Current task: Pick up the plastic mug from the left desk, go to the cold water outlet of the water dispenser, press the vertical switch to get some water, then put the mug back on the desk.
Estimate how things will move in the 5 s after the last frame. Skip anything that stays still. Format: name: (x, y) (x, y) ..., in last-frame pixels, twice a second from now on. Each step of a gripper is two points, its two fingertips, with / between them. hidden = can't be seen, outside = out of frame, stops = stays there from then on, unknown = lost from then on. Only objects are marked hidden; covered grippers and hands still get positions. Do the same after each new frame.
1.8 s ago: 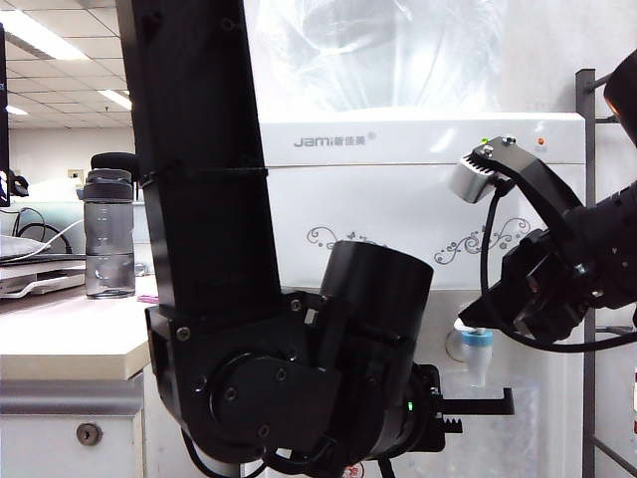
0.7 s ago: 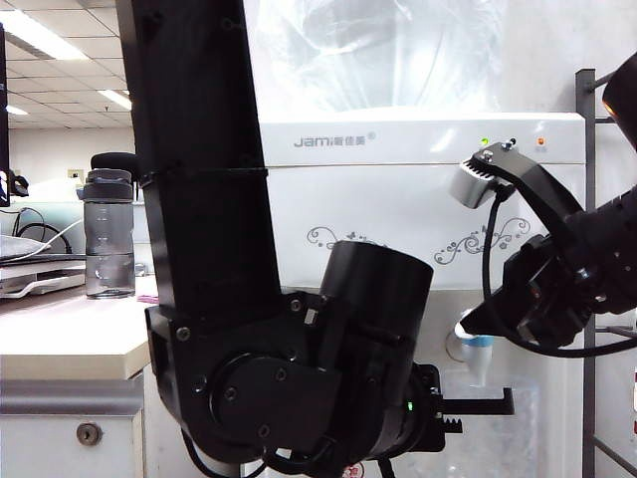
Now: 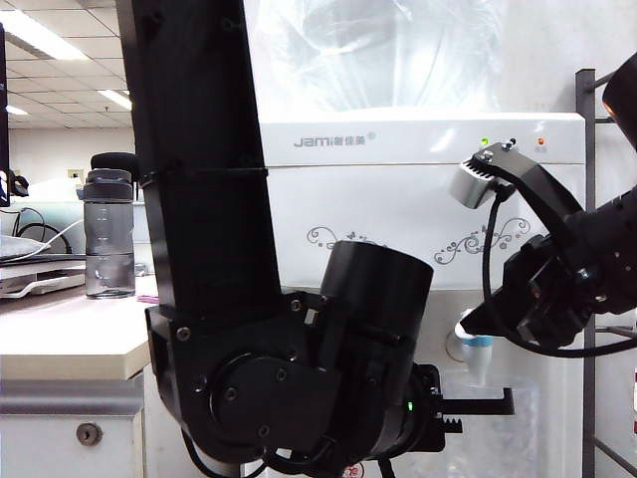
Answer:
robot's right gripper: (471, 331)/(471, 331) (472, 331)/(472, 331) (472, 331)/(472, 331) (472, 331)/(472, 331) (472, 331)/(472, 331) (472, 331)/(472, 331) (472, 331)/(472, 331) (472, 331)/(472, 331) (472, 331)/(472, 331) (472, 331)/(472, 331) (473, 298)/(473, 298)

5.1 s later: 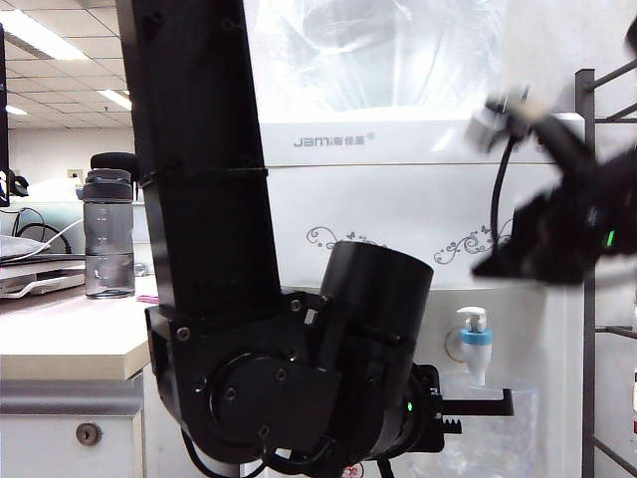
clear plastic mug: (480, 432) (482, 434) (490, 440) (497, 446) (527, 465) (532, 476) (529, 476) (551, 475) (576, 470) (590, 445) (602, 446)
robot's left gripper: (413, 408)/(415, 408) (413, 408)/(415, 408) (416, 412)/(418, 413) (435, 420)/(438, 420) (452, 429)/(455, 430) outside outside outside (527, 452)/(530, 452) (536, 408)/(539, 408) (555, 405)/(559, 406)
robot's right gripper: (475, 281)/(475, 281) (486, 168)/(486, 168) (505, 115)/(505, 115) (514, 115)/(514, 115) (536, 101)/(536, 101) (545, 94)/(545, 94) (551, 91)/(551, 91) (550, 91)/(550, 91) (550, 91)/(550, 91) (550, 91)/(550, 91) (550, 81)/(550, 81)

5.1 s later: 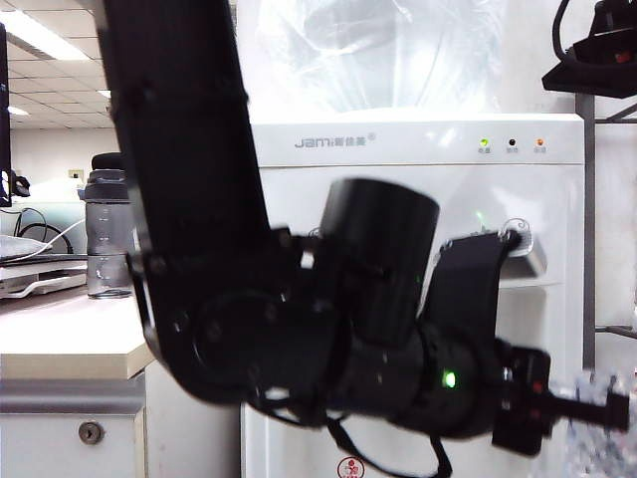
clear plastic mug: (605, 448) (602, 396) (602, 351) (602, 305) (598, 226) (579, 125) (500, 48) (403, 20) (287, 15) (189, 44) (137, 111)
robot's left gripper: (557, 405)/(560, 406) (559, 349)/(562, 349) (558, 300)/(562, 300) (556, 261)/(559, 261) (553, 205)/(556, 205) (538, 117)/(541, 116) (487, 43)/(490, 41) (363, 4)/(365, 2) (249, 2)/(251, 1) (157, 36)/(158, 36) (91, 95)/(93, 94)
robot's right gripper: (550, 81)/(550, 81) (550, 71)/(550, 71) (570, 44)/(570, 44) (594, 5)/(594, 5) outside outside outside outside outside outside outside

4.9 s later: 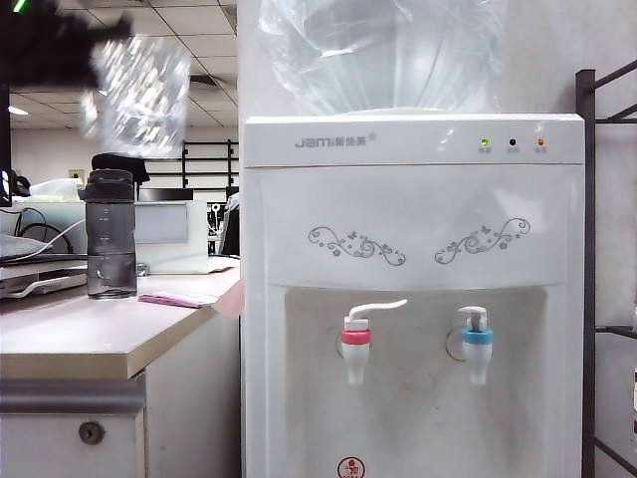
clear plastic mug: (139, 98) (123, 212) (78, 282) (72, 282) (72, 282) (77, 284) stops
robot's left gripper: (103, 78)/(105, 78) (74, 197)/(76, 197) (27, 272)/(29, 271) (19, 274)/(21, 273) (19, 273)/(21, 273) (20, 269)/(36, 267) (34, 242)/(35, 242) (55, 81)/(56, 81) (3, 55)/(5, 54) outside outside

